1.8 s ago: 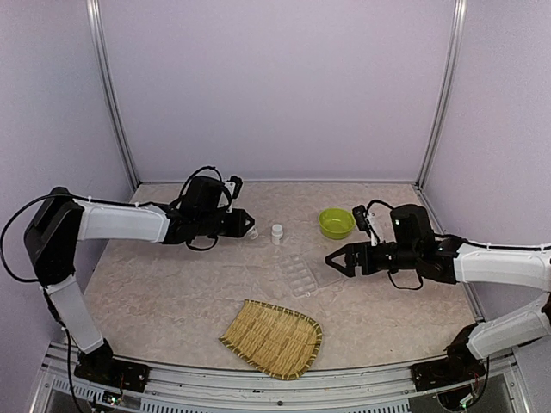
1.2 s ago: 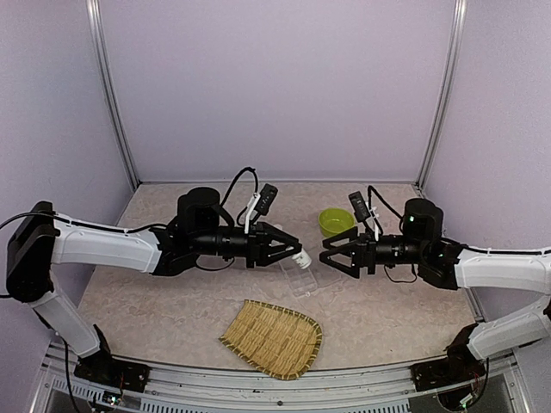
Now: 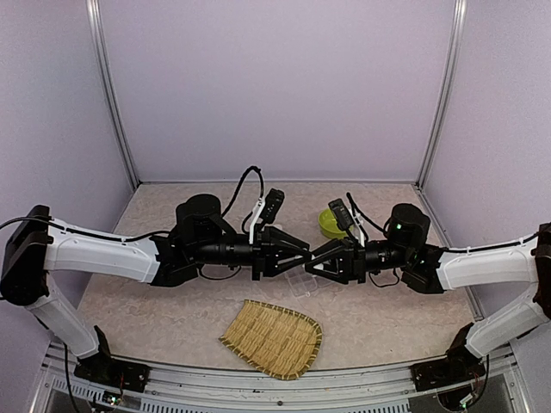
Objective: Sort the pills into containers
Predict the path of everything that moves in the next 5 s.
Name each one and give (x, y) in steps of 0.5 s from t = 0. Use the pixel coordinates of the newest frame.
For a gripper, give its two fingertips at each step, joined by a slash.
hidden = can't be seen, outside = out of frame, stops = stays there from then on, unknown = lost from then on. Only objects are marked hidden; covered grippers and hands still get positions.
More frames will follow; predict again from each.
white pill bottle: (316, 264) (316, 264) (317, 265) (322, 252) (317, 260) (311, 262) (315, 258) (325, 243) (327, 246) (322, 259) (322, 259)
white bottle cap: (308, 256) (308, 256) (311, 257) (315, 245) (308, 252) (302, 254) (306, 250) (318, 236) (320, 239) (314, 251) (314, 251)
robot's left gripper: (308, 248)/(310, 255) (308, 248)/(310, 255) (309, 249)/(312, 256) (303, 244)/(314, 252) (303, 237)/(319, 249) (312, 240)/(322, 253) (311, 239)/(321, 251) (308, 238)/(318, 250) (303, 236)/(314, 249) (311, 246)/(313, 258) (311, 246)/(312, 252)
robot's right gripper: (306, 268)/(303, 262) (306, 270)/(303, 264) (309, 269)/(307, 264) (314, 258)/(316, 252) (307, 266)/(309, 260) (302, 266)/(304, 261) (305, 259)/(308, 254) (317, 245)/(321, 241) (318, 251)/(321, 246) (314, 265)/(313, 259) (314, 264)/(313, 258)

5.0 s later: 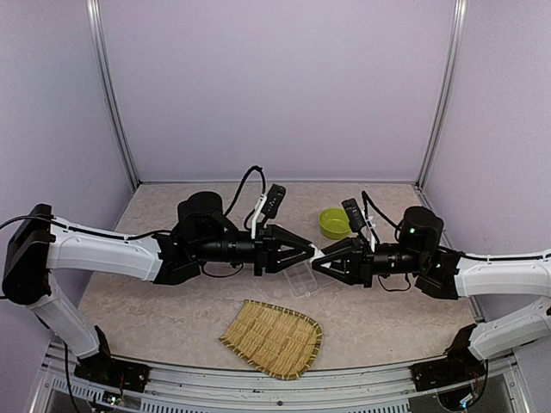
white pill bottle: (322, 259) (325, 251) (311, 259) (311, 255) (313, 249) (319, 240) (321, 241) (314, 252) (308, 256) (311, 252) (313, 251)
white bottle cap: (314, 251) (317, 242) (304, 249) (303, 246) (305, 241) (311, 232) (314, 232) (307, 243) (299, 247) (301, 243) (299, 239)
robot's left gripper: (311, 246)/(313, 251) (308, 238)/(319, 240) (311, 228)/(324, 236) (314, 231)/(323, 239) (309, 234)/(319, 242) (307, 234)/(317, 242) (301, 231)/(312, 239) (302, 231)/(310, 240) (310, 236)/(316, 246) (309, 234)/(315, 242) (307, 234)/(311, 238)
robot's right gripper: (314, 263)/(313, 257) (314, 255)/(317, 249) (301, 263)/(302, 257) (300, 255)/(302, 251) (305, 249)/(308, 245) (311, 244)/(314, 239) (315, 240)/(319, 234) (307, 256)/(309, 250) (299, 260)/(300, 254) (303, 252)/(305, 247) (304, 253)/(306, 247)

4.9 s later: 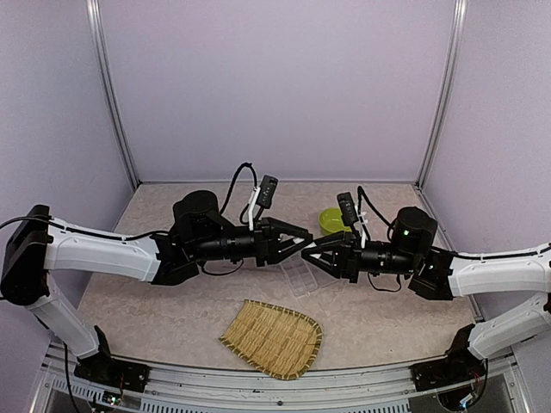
white pill bottle: (313, 251) (313, 250) (321, 247) (328, 244) (333, 245) (339, 248) (341, 259) (336, 267) (330, 277) (325, 281) (322, 284)
white bottle cap: (300, 240) (296, 236) (282, 233) (256, 242) hidden hidden hidden (242, 271) hidden hidden hidden
robot's left gripper: (308, 234)/(312, 238) (304, 232)/(308, 235) (292, 227)/(299, 228) (250, 239)/(259, 240) (238, 255)/(248, 257) (236, 267)/(246, 269) (234, 264)/(252, 267) (231, 246)/(259, 247) (241, 251)/(268, 255) (245, 254)/(271, 259) (245, 255)/(270, 260)
robot's right gripper: (304, 252)/(305, 247) (305, 253)/(307, 247) (312, 254)/(316, 247) (323, 248)/(327, 241) (327, 251)/(332, 244) (332, 252)/(337, 245) (334, 263)/(339, 256) (330, 271)/(335, 264) (323, 281)/(329, 275) (318, 286)/(324, 280) (315, 286)/(321, 279)

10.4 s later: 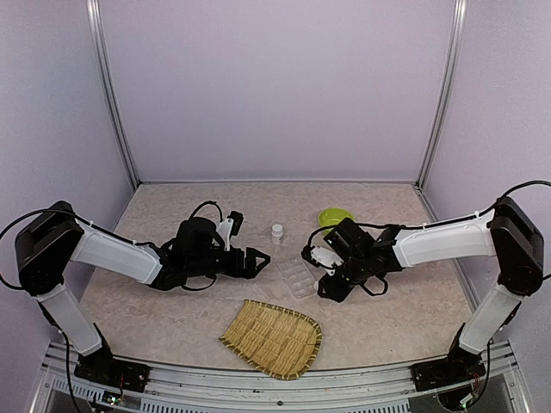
clear plastic pill organizer: (309, 274) (308, 273) (307, 273) (306, 273) (306, 272) (306, 273) (306, 274) (306, 276) (302, 280) (299, 283) (298, 283)

